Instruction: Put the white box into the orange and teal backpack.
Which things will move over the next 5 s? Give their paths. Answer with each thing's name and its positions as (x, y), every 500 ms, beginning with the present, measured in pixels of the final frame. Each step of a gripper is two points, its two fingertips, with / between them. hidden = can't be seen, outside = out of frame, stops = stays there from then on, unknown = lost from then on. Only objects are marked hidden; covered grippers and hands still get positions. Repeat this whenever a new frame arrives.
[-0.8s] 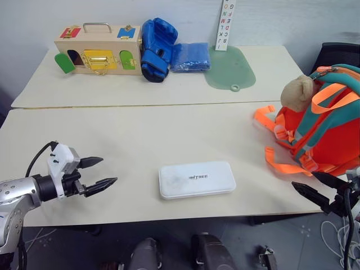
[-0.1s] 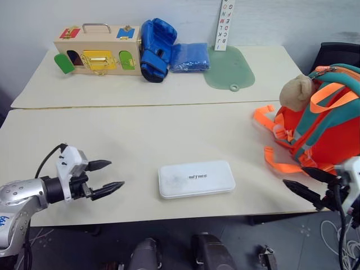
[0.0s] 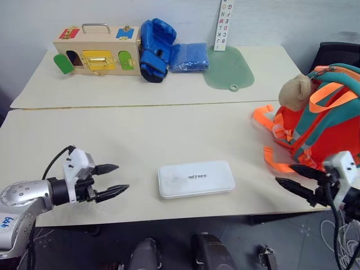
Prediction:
white box: (197, 179) (197, 179) (197, 179) (197, 179) (198, 177) (199, 173) (198, 169) (176, 135) (167, 121) (155, 92) (163, 75)
orange and teal backpack: (326, 120) (326, 120) (326, 120) (326, 120) (326, 120) (326, 120) (326, 120) (326, 120) (326, 118) (309, 118) (276, 123)
beige plush bear keychain: (297, 93) (297, 93) (297, 93) (297, 93) (297, 93) (297, 93) (297, 93) (297, 93) (297, 90) (265, 94) (224, 118)
left gripper: (119, 167)/(129, 186) (152, 182)/(154, 184) (159, 175)/(159, 177) (156, 183)/(153, 184) (168, 181)/(164, 183) (191, 172)/(186, 176) (187, 169)/(183, 173) (165, 139)/(163, 144) (158, 126)/(156, 132) (146, 99)/(144, 105) (150, 84)/(148, 91)
right gripper: (275, 178)/(289, 166) (247, 174)/(249, 172) (236, 181)/(237, 179) (239, 180)/(240, 178) (238, 180)/(239, 178) (234, 179)/(235, 177) (232, 179)/(233, 177) (277, 147)/(297, 143) (286, 124)/(310, 121) (260, 123)/(274, 121) (246, 153)/(254, 147)

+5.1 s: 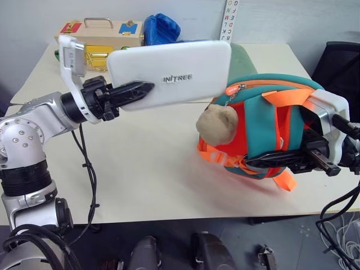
white box: (169, 75) (190, 79) (225, 105) hidden hidden hidden hidden hidden hidden hidden hidden
orange and teal backpack: (268, 124) (269, 124) (271, 121) (263, 118) (262, 117) (260, 116) (262, 117) (262, 119) (258, 124) (256, 122) (256, 120)
beige plush bear keychain: (217, 124) (224, 124) (223, 121) (211, 117) (204, 104) (202, 91) (203, 95) (205, 97) (182, 100) (180, 129) (182, 141)
left gripper: (155, 86)/(152, 92) (171, 89)/(169, 94) (209, 114)/(209, 108) (212, 130)/(212, 106) (200, 119)/(196, 88) (207, 107)/(195, 81) (190, 90)/(179, 68) (200, 101)/(195, 88) (177, 104)/(176, 96) (175, 131)/(171, 123) (178, 145)/(173, 135)
right gripper: (246, 162)/(253, 154) (256, 165)/(262, 156) (249, 155)/(255, 149) (234, 150)/(241, 145) (227, 145)/(235, 141) (226, 144)/(234, 141) (226, 144)/(234, 140) (227, 147)/(234, 144) (233, 154)/(240, 150) (233, 151)/(240, 147) (231, 147)/(238, 144)

